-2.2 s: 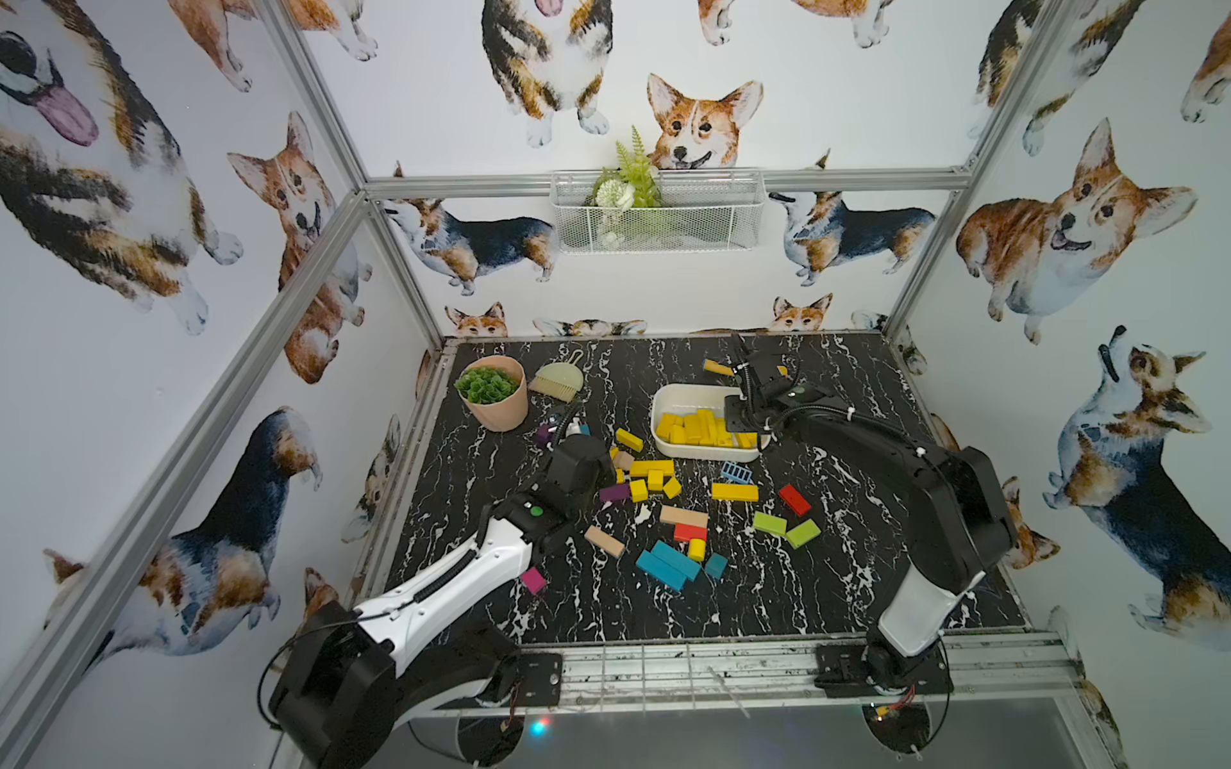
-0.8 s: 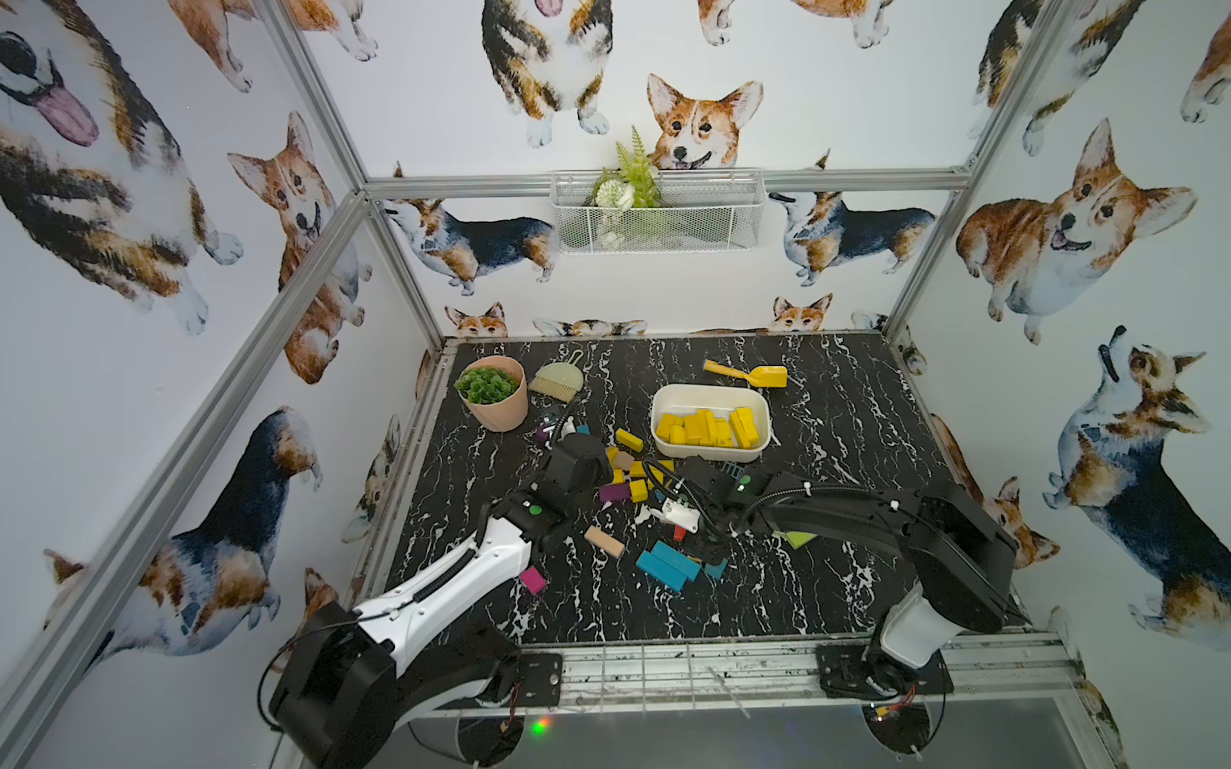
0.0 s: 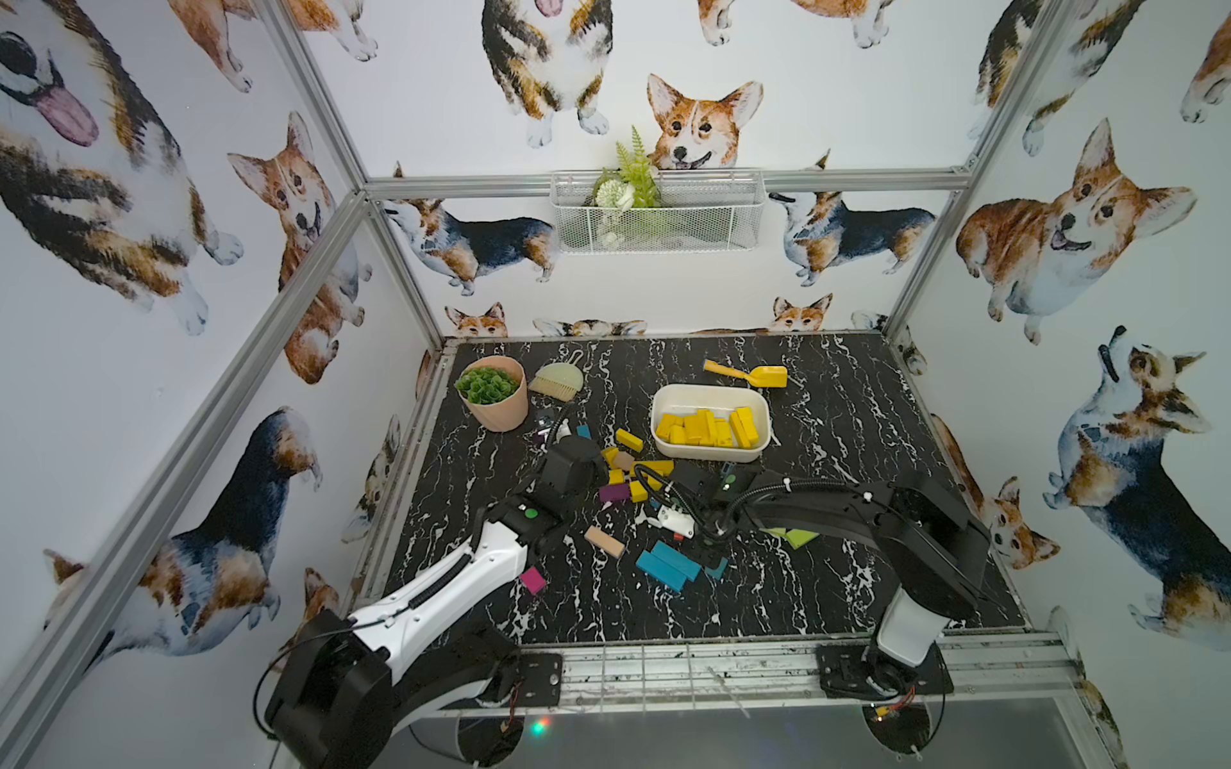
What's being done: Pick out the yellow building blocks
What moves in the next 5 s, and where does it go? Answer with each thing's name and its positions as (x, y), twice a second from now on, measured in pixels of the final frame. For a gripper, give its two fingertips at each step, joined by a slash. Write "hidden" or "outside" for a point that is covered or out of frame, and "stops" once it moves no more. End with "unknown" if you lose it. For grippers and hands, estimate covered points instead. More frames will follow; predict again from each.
left gripper: (566, 438)/(589, 444) (564, 438)/(587, 444) (561, 437)/(584, 443) (559, 439)/(582, 445) (557, 441)/(580, 447) (554, 442)/(577, 447) (554, 435)/(577, 441) (589, 438)/(608, 453) (597, 454)/(608, 476) (594, 466)/(602, 489) (593, 468)/(600, 490)
right gripper: (692, 556)/(704, 544) (694, 531)/(706, 519) (709, 463)/(719, 451) (710, 429)/(717, 415) (720, 420)/(724, 403) (718, 419)/(723, 398) (724, 414)/(728, 393) (749, 454)/(747, 431) (759, 473)/(757, 448) (765, 479)/(763, 454) (770, 478)/(768, 453)

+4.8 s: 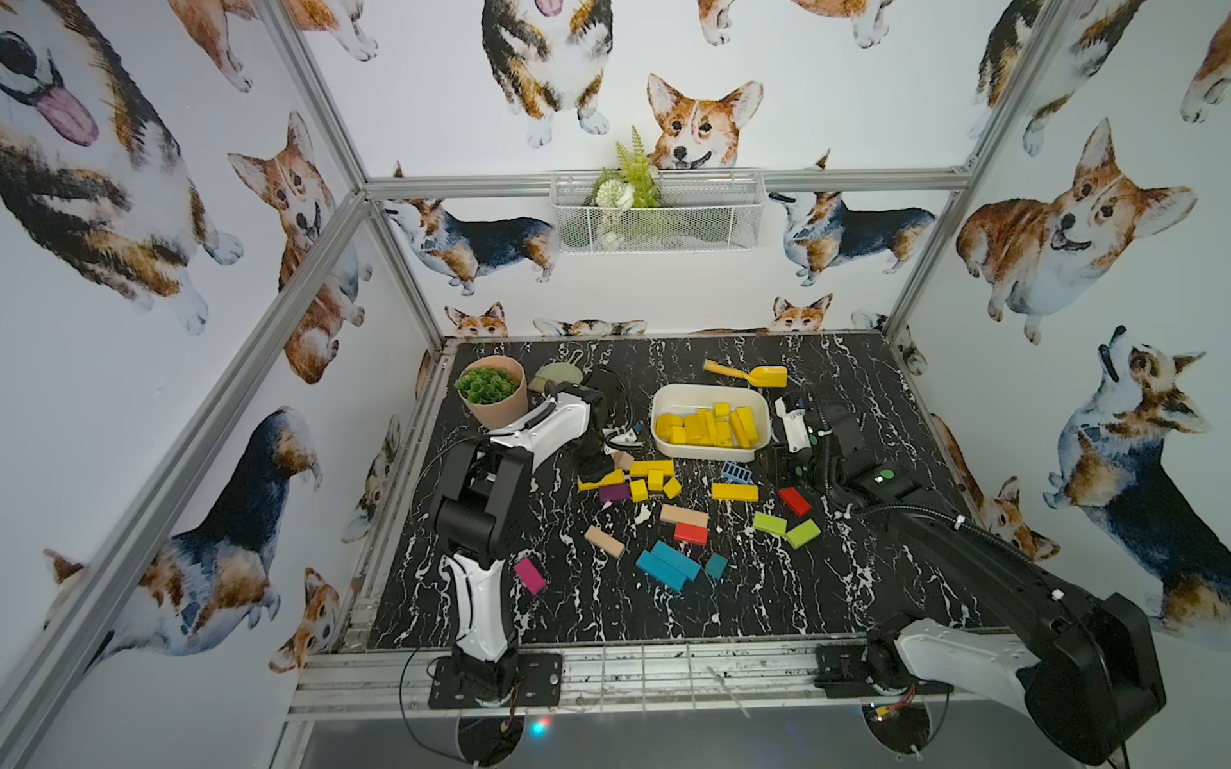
long yellow bar: (602, 481) (602, 481) (602, 481) (600, 476) (610, 444) (638, 390) hidden hidden hidden (681, 427) (681, 427)
left gripper: (592, 467)/(600, 490) (594, 469)/(600, 490) (596, 473)/(600, 488) (596, 468)/(600, 483) (599, 437)/(605, 453) (625, 391)/(635, 403) (671, 408)/(685, 414) (678, 421)/(694, 425) (671, 420)/(690, 425) (637, 418)/(660, 424) (587, 427)/(610, 434)
right gripper: (767, 479)/(766, 454) (773, 477)/(771, 452) (775, 479)/(773, 454) (773, 480)/(772, 455) (772, 481)/(770, 456) (774, 481)/(772, 456) (777, 481)/(775, 456) (779, 481)/(777, 456) (778, 480)/(776, 455) (753, 491)/(758, 467) (734, 504)/(739, 480)

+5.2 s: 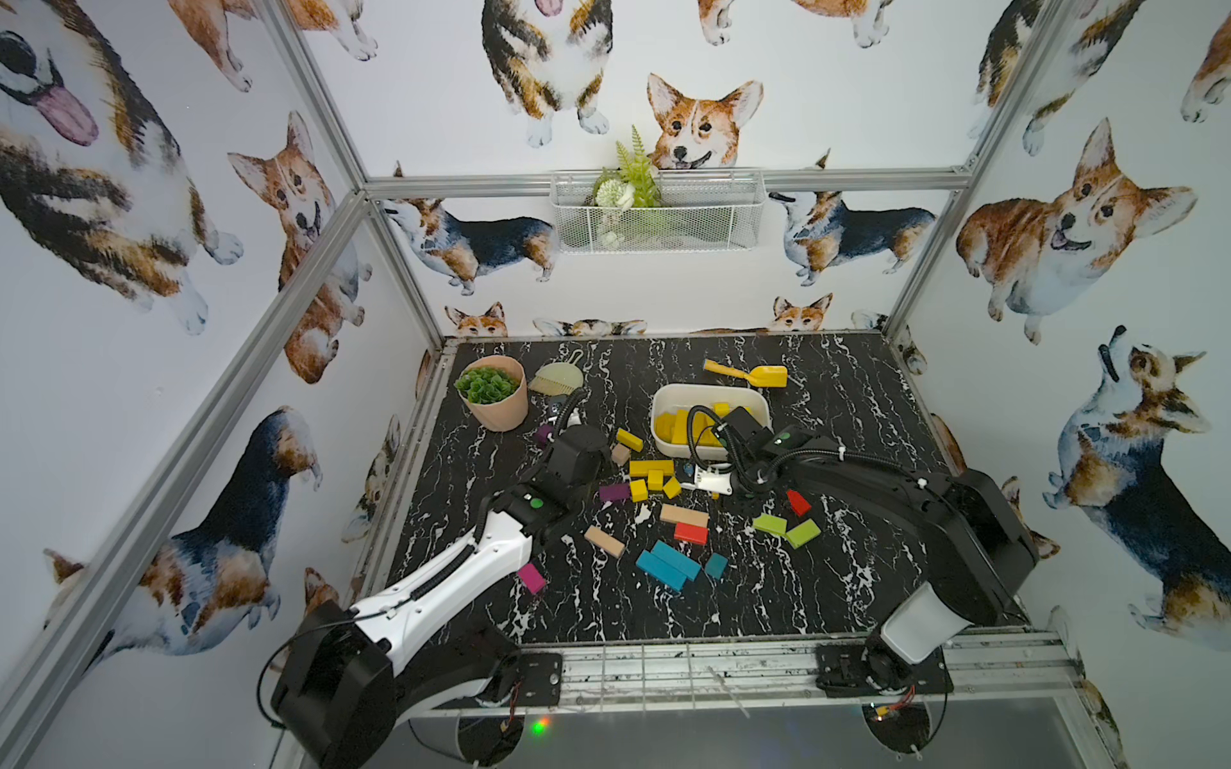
long yellow block: hidden (735, 492) (735, 492) (734, 487) (733, 483) hidden (742, 424) stops
left gripper: (573, 431)/(596, 436) (569, 429)/(592, 434) (565, 431)/(588, 437) (564, 432)/(587, 437) (564, 433)/(587, 438) (567, 433)/(590, 439) (561, 435)/(584, 441) (559, 437)/(582, 443) (566, 427)/(589, 433) (587, 426)/(609, 432) (602, 432)/(621, 428)
right gripper: (733, 506)/(735, 481) (733, 506)/(735, 481) (733, 501)/(735, 484) (733, 496)/(735, 479) (732, 488)/(736, 471) (730, 452)/(743, 441) (733, 415)/(750, 411) (730, 425)/(749, 421) (730, 423)/(754, 419) (748, 429)/(767, 421) (763, 448)/(776, 433)

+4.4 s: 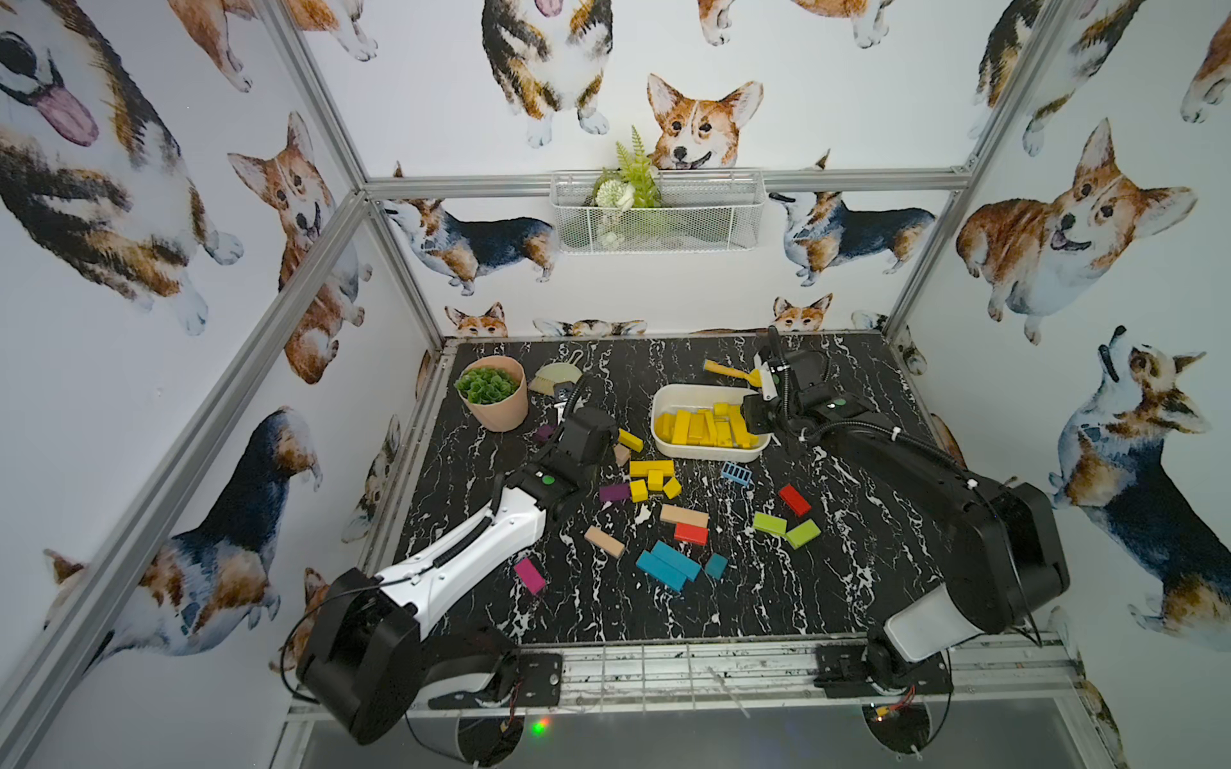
left gripper: (585, 425)/(608, 433) (600, 431)/(620, 429) (615, 438)/(632, 425) (623, 446)/(639, 429) (625, 448)/(638, 431) (628, 446)/(638, 433) (633, 435)/(645, 423) (639, 424)/(652, 413) (654, 412)/(667, 405) (673, 415)/(687, 409) (673, 423)/(690, 413)
right gripper: (746, 427)/(766, 419) (761, 445)/(775, 431) (777, 464)/(785, 443) (791, 473)/(794, 450) stops

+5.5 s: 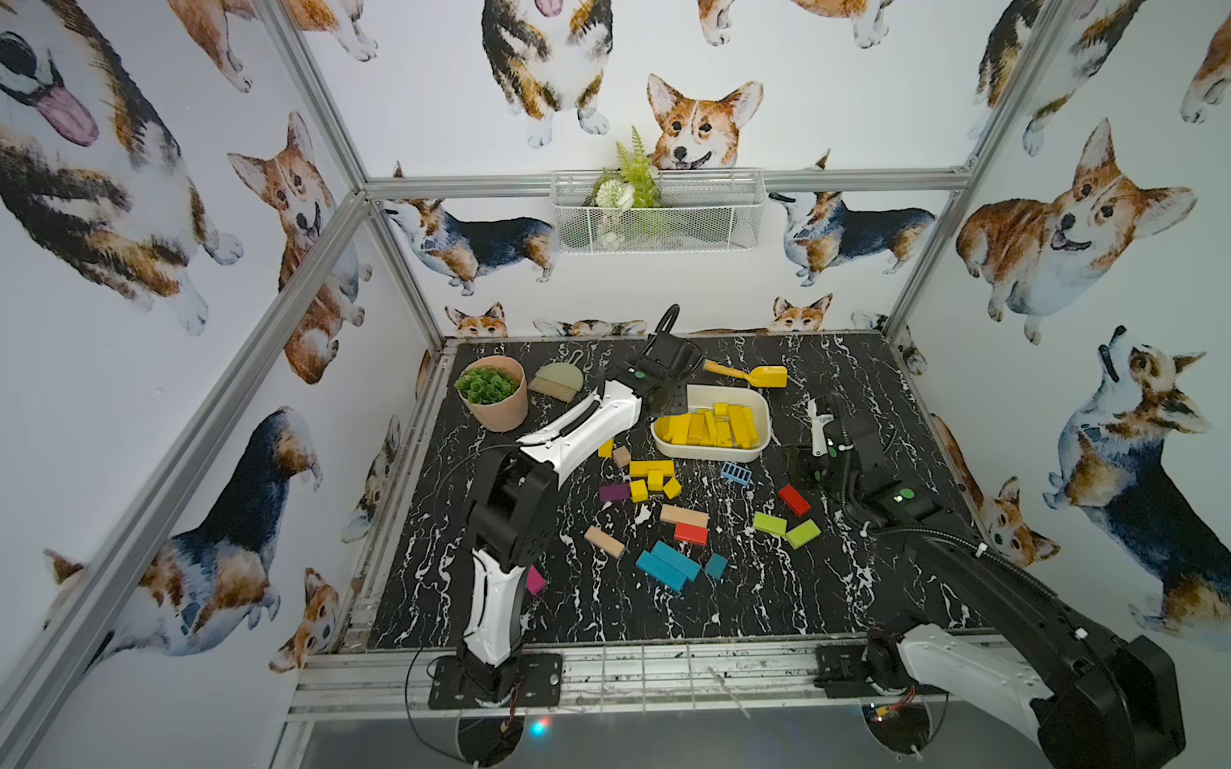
short yellow block: (639, 490) (639, 490) (639, 490) hidden hidden hidden hidden hidden hidden hidden (710, 440)
left gripper: (664, 408)/(685, 400) (609, 419)/(630, 420) (547, 439)/(570, 443) (536, 450)/(559, 454) (535, 450)/(558, 454) (535, 450)/(558, 454) (533, 450)/(556, 454) (535, 450)/(558, 454) (538, 450)/(561, 454) (550, 450)/(573, 455) (605, 452)/(628, 460)
right gripper: (793, 479)/(796, 456) (720, 489)/(727, 469) (656, 482)/(675, 472) (632, 494)/(653, 485) (629, 494)/(650, 486) (631, 494)/(646, 486) (637, 490)/(652, 483) (659, 477)/(675, 470) (695, 450)/(710, 444) (706, 444)/(724, 438) (719, 442)/(739, 435)

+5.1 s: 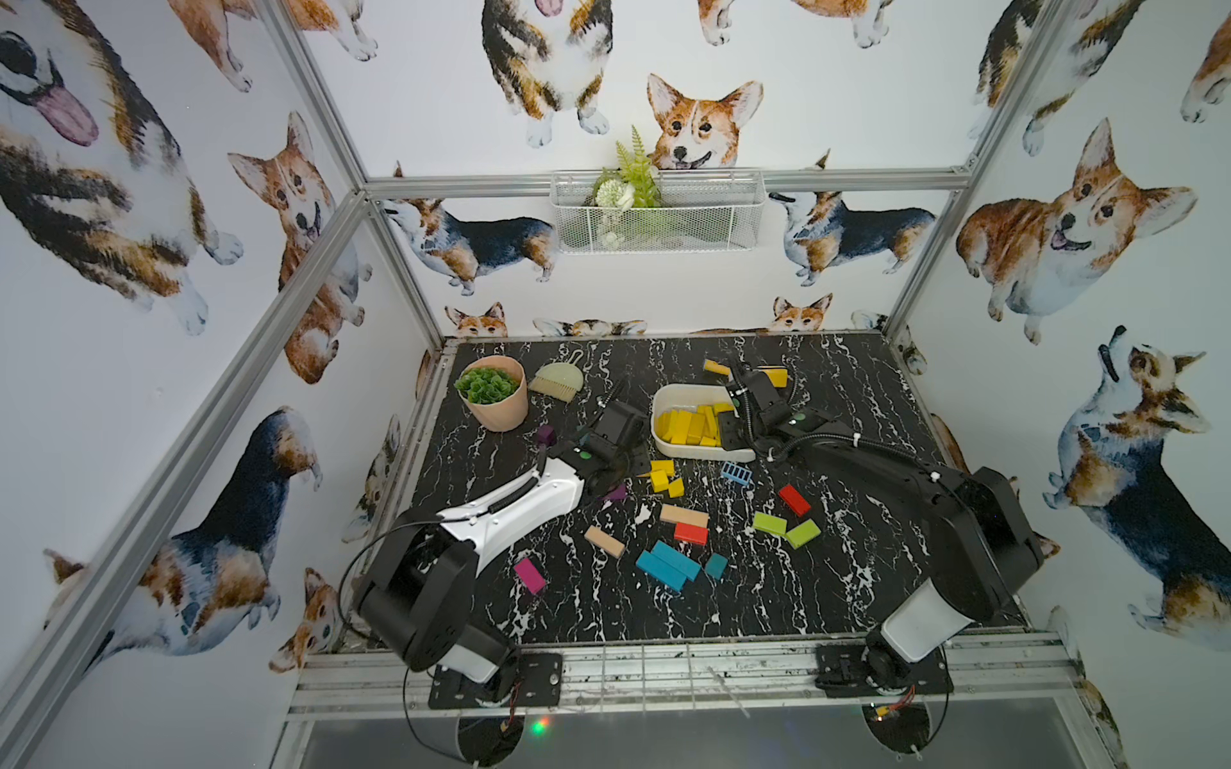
small yellow cube: (660, 481) hidden hidden hidden hidden hidden hidden hidden (725, 436) stops
left gripper: (615, 452)/(639, 461) (652, 479)/(675, 479) (652, 483)/(671, 479) (653, 476)/(669, 472) (658, 455)/(673, 453) (697, 423)/(713, 423) (718, 432)/(734, 432) (714, 431)/(737, 431) (690, 418)/(713, 420) (638, 431)/(661, 436) (586, 443)/(609, 451)
right gripper: (721, 442)/(742, 434) (741, 467)/(758, 456) (744, 471)/(762, 459) (746, 471)/(763, 460) (744, 473)/(762, 461) (750, 475)/(767, 463) (761, 477)/(776, 463) (762, 469)/(777, 456) (753, 472)/(769, 458) (711, 484)/(728, 471) (668, 497)/(687, 484)

